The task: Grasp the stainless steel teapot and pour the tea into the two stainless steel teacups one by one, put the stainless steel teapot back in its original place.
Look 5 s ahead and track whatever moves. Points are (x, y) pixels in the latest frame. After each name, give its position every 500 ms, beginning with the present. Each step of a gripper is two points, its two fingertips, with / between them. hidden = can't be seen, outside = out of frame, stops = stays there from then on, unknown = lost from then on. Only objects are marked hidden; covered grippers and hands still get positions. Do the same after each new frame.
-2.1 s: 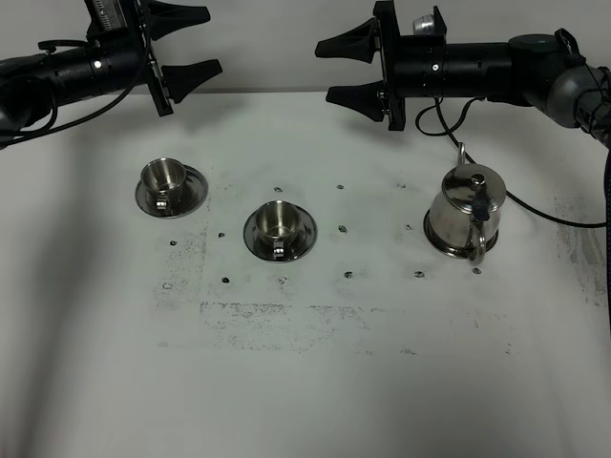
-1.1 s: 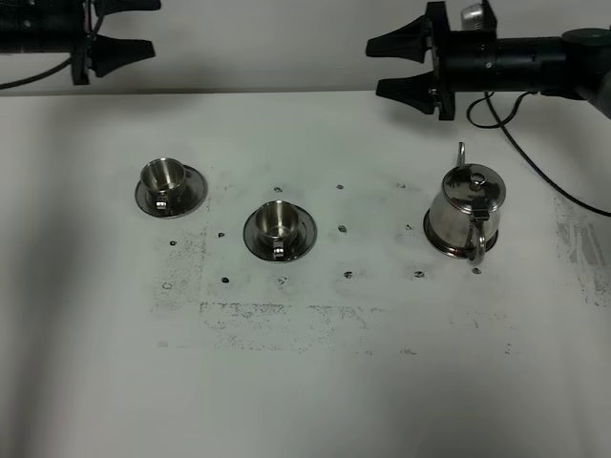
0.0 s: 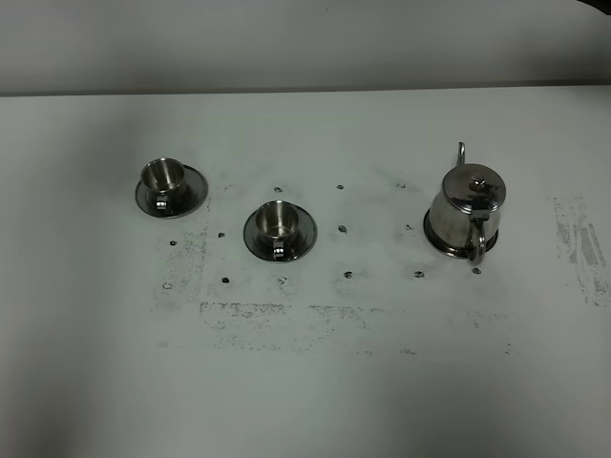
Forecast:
right gripper: outside outside outside outside outside outside outside outside outside (474, 140)/(457, 170) (403, 252)/(394, 276)

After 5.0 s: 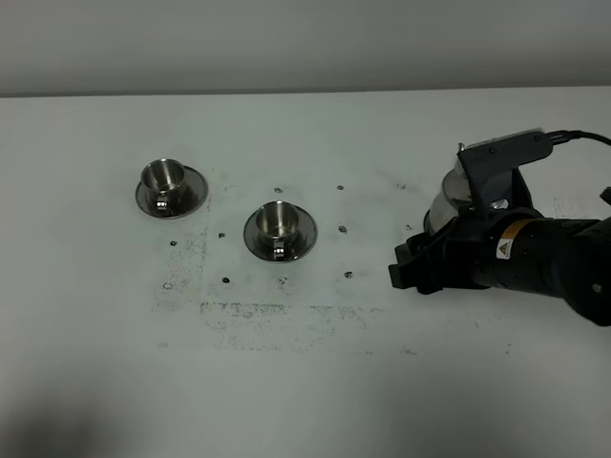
right gripper: (403, 252)/(394, 276) (389, 267)/(375, 294) (402, 263)/(388, 290) (423, 253)/(410, 278) (433, 250)/(419, 275) (436, 253)/(422, 278) (439, 256)/(425, 281) (447, 259)/(432, 285) (479, 258)/(460, 287) (550, 244)/(525, 271) (538, 227)/(514, 250)

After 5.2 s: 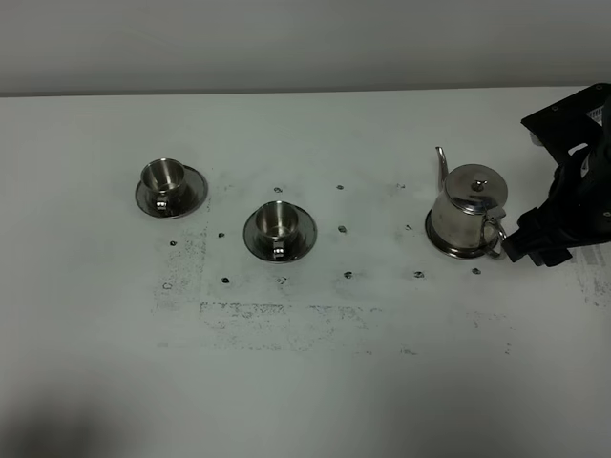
right gripper: (535, 221)/(511, 243) (512, 215)/(487, 235) (501, 215)/(475, 234) (498, 214)/(472, 232) (498, 209)/(470, 226) (497, 208)/(470, 224) (498, 211)/(470, 227) (499, 212)/(472, 228) (499, 215)/(472, 230) (498, 217)/(472, 232) (495, 218)/(475, 229)

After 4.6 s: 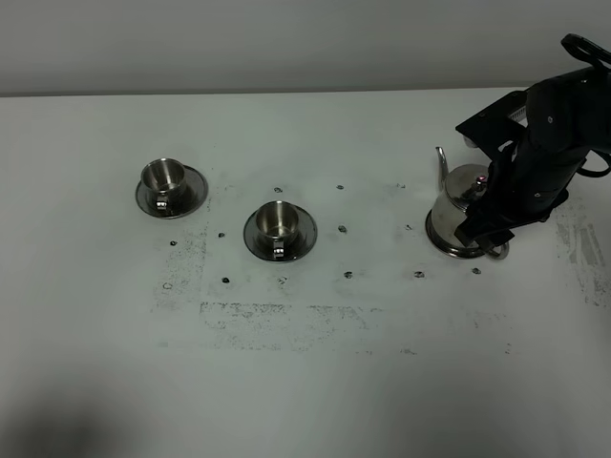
stainless steel teapot: (469, 207) (467, 206) (465, 205) (465, 196) (441, 171) (399, 135) (358, 106) (316, 110) (277, 116) (266, 122) (254, 127)
right gripper: (498, 217)/(472, 232) (494, 218)/(475, 228) (490, 219)/(479, 225) (490, 212)/(481, 217) (470, 185)/(462, 190) (433, 143)/(427, 150) (395, 108)/(391, 116) (353, 113)/(350, 120) (315, 118)/(313, 126) (304, 122)/(303, 129) (291, 124)/(291, 132)

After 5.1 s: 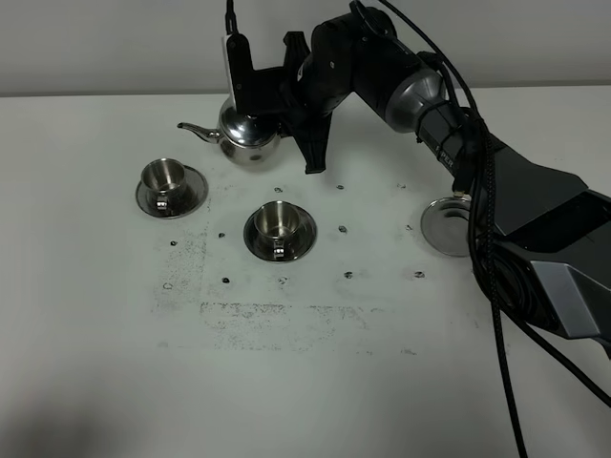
stainless steel teapot: (249, 126) (229, 117) (226, 124) (226, 119) (227, 113) (227, 113) (227, 113) (224, 111) (219, 109) (214, 109) (214, 108)
right gripper: (286, 122)/(286, 130) (267, 109)/(268, 116) (262, 114)/(264, 122) (259, 107)/(261, 115) (259, 100)/(261, 107) (257, 97)/(260, 105) (255, 96)/(259, 102) (250, 92)/(254, 98) (244, 88)/(248, 95) (238, 88)/(243, 94) (236, 86)/(241, 92)

